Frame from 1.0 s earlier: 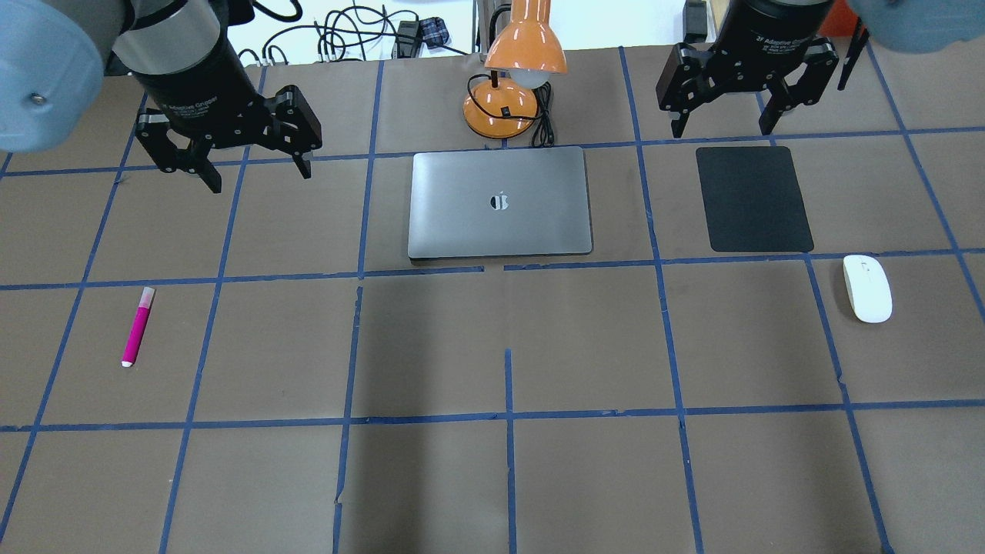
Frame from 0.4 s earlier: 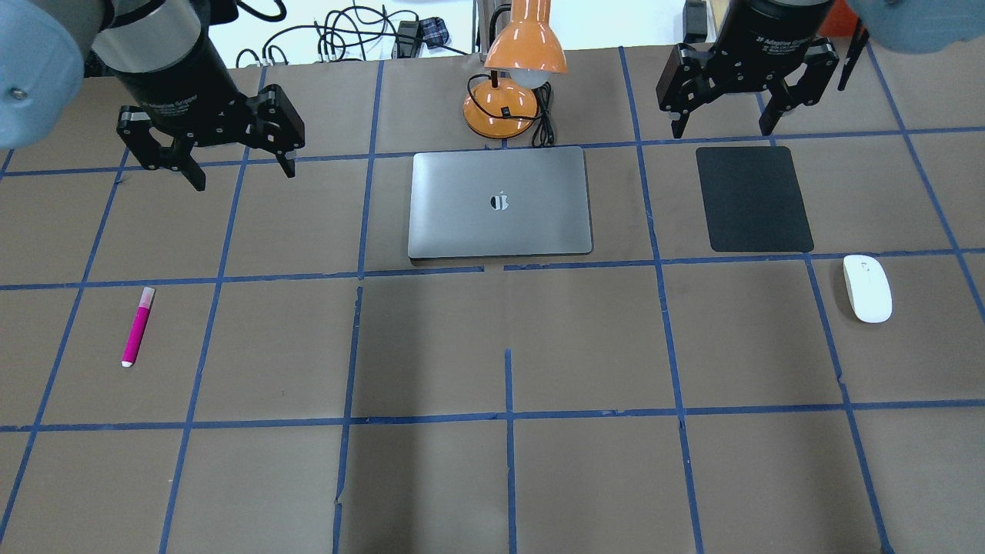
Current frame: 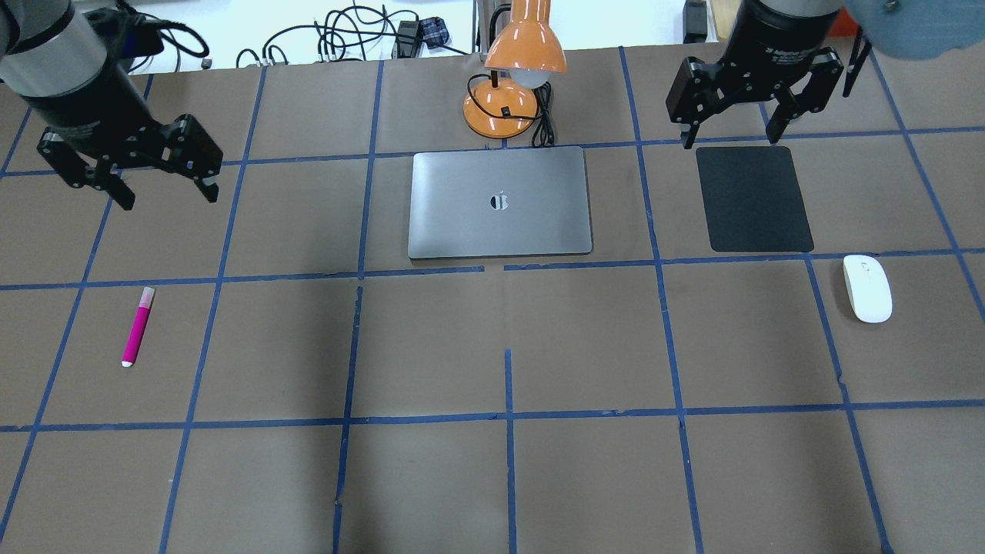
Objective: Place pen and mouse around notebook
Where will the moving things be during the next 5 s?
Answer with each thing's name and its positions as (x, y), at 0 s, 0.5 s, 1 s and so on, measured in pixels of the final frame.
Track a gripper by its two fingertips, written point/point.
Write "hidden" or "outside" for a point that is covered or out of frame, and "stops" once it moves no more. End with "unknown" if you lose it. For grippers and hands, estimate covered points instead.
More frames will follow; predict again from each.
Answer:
pink pen: (137, 326) (137, 326) (137, 326) (141, 323) (155, 311) (169, 300) (228, 280) (352, 285) (447, 314) (490, 318) (500, 322)
white computer mouse: (867, 288) (867, 288) (867, 288) (867, 283) (870, 264) (873, 245) (826, 200) (754, 182) (742, 185) stops
robot's left gripper: (136, 206)/(212, 199) (85, 274)/(146, 275) (113, 323)/(162, 331) (123, 342)/(164, 349) (137, 341)/(150, 343) (148, 327)/(161, 326) (228, 299)/(242, 293) (362, 300)/(373, 289) (460, 326)/(465, 313) (504, 330)/(506, 317) (516, 337)/(520, 313)
robot's right gripper: (690, 146)/(768, 141) (778, 204)/(843, 199) (832, 257)/(890, 254) (840, 281)/(896, 276) (840, 294)/(894, 289) (852, 275)/(890, 272) (804, 202)/(844, 200) (725, 186)/(760, 183) (722, 190)/(756, 186) (722, 193)/(756, 189) (724, 182)/(777, 176)

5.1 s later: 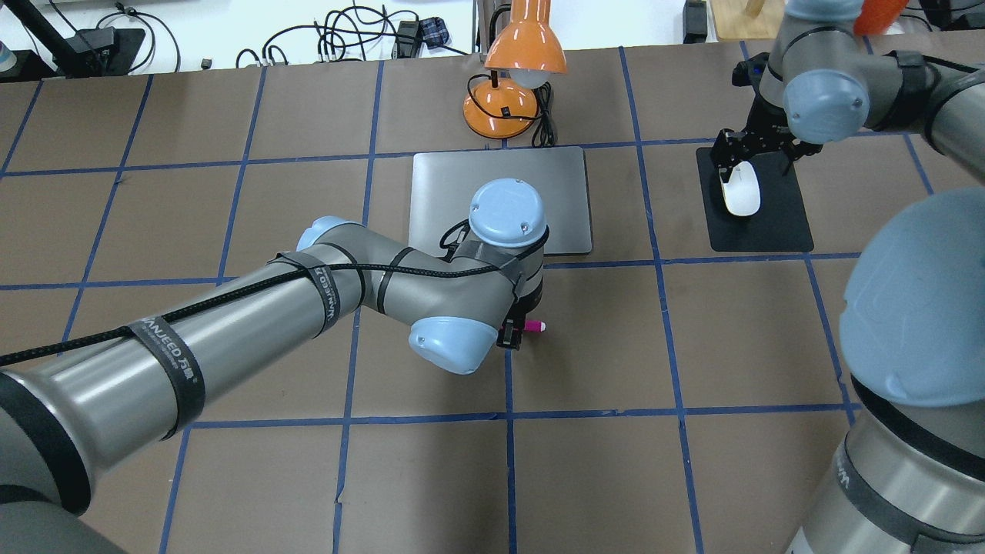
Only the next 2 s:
robot's left gripper: (515, 339)/(520, 310) (485, 329)/(511, 280) (378, 267)/(443, 236) (253, 222)/(331, 207) (227, 207)/(307, 192)
robot's right gripper: (726, 178)/(780, 171) (714, 152)/(776, 144) (689, 140)/(770, 129) stops

